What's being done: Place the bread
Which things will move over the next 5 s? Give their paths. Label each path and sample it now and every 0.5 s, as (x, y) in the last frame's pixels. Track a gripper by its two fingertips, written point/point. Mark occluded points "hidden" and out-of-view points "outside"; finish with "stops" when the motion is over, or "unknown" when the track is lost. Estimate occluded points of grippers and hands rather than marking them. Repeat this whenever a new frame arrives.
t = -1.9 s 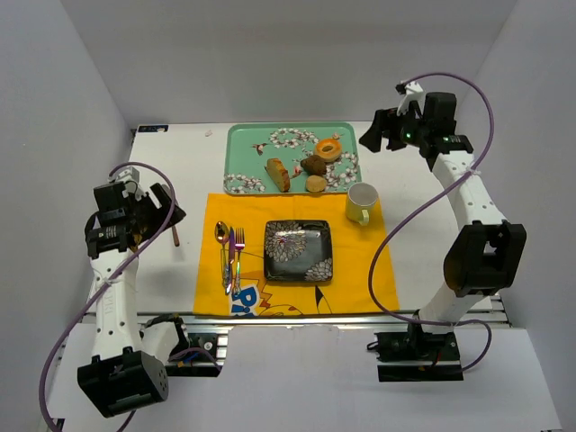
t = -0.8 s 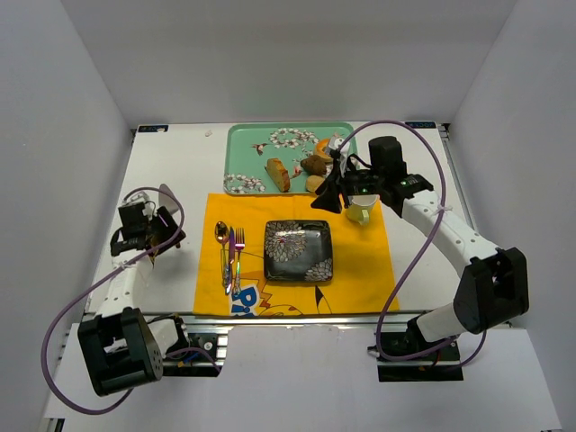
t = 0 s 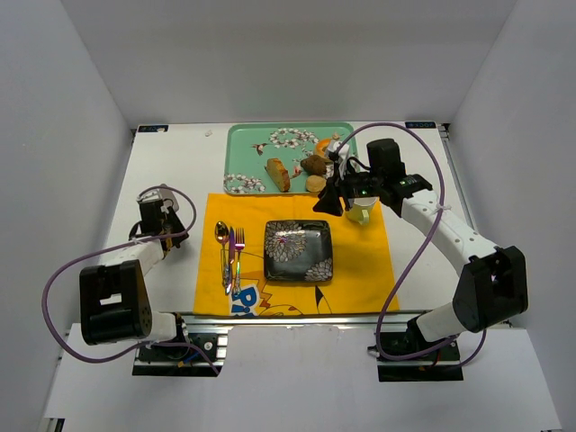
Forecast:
metal spatula with wooden handle: (170, 212) (170, 212) (171, 203) (202, 130) (284, 142) (344, 157) (337, 164) (332, 165) (321, 143) (309, 129) (327, 125)
robot's left gripper: (172, 239)/(183, 233) (171, 238)/(180, 233) (173, 236)/(176, 235) (210, 153)/(212, 152) (308, 167)/(310, 166) (330, 175)/(332, 174) (328, 182)/(330, 181) (326, 179)/(328, 178) (321, 164)/(323, 162) (295, 154)/(297, 152) (324, 151)/(326, 150)
robot's right gripper: (312, 208)/(318, 196) (314, 207)/(319, 196) (317, 203)/(323, 192) (354, 171)/(355, 170) (384, 153)/(384, 153) (383, 159)/(383, 159) stops

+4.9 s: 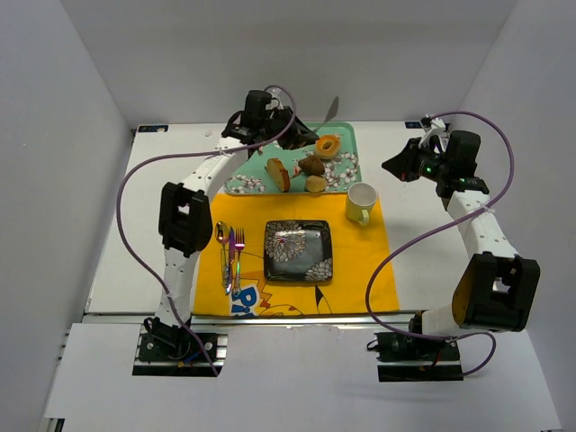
metal spatula with wooden handle: (326, 117) (332, 152) (333, 169) (327, 163) (318, 157) (314, 156) (315, 156) (317, 155) (321, 148) (318, 154) (306, 184)
orange bagel: (328, 147) (328, 147) (328, 147) (327, 146) (318, 142) (314, 141) (318, 141) (323, 141) (328, 133) (325, 137) (314, 166)
dark brown croissant: (311, 166) hidden hidden hidden hidden hidden hidden hidden (293, 168) stops
robot's left gripper: (317, 141)/(318, 139) (330, 178)/(331, 177) (324, 185)/(326, 184) (321, 183)/(323, 183) (314, 182)/(316, 181) (312, 181)/(314, 180) (312, 182)/(314, 181) (314, 183)/(316, 182) (317, 175)/(319, 175) (307, 184)/(309, 184) (286, 220)/(288, 221)
robot's right gripper: (383, 164)/(383, 164) (383, 164)/(383, 164) (383, 164)/(383, 164) (383, 164)/(383, 164) (382, 166)/(382, 166) (382, 166)/(382, 166) (382, 166)/(382, 166) (382, 168)/(382, 168) (382, 168)/(382, 168) (381, 168)/(381, 168) (376, 175)/(376, 175)

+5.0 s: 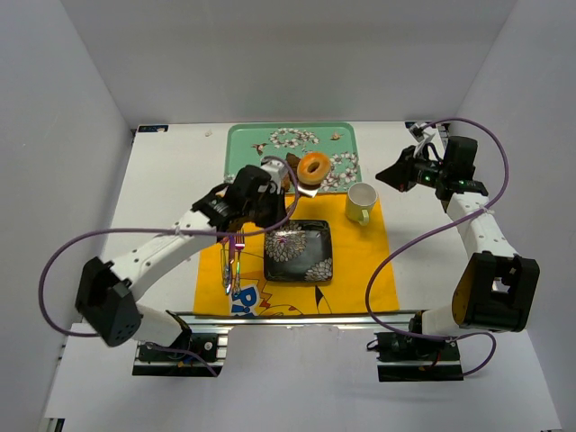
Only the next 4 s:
metal spatula with wooden handle: (306, 185) (300, 236) (306, 267) (310, 271) (293, 251) (254, 204) (206, 203) (176, 209) (175, 210)
orange bagel: (313, 167) (307, 218) (312, 251) (314, 259) (315, 263) stops
robot's left gripper: (286, 220)/(288, 221) (274, 273)/(277, 273) (284, 297)/(286, 297) (287, 300)/(289, 300) (272, 282)/(274, 281) (250, 241)/(251, 239) (188, 229)/(190, 228) (171, 234)/(179, 231) (152, 217)/(175, 205)
robot's right gripper: (376, 175)/(376, 175) (377, 176)/(377, 176) (378, 178)/(378, 178) (378, 178)/(378, 178) (378, 179)/(378, 179) (378, 179)/(378, 179) (377, 180)/(377, 180) (371, 187)/(380, 179) (337, 201)/(354, 183)

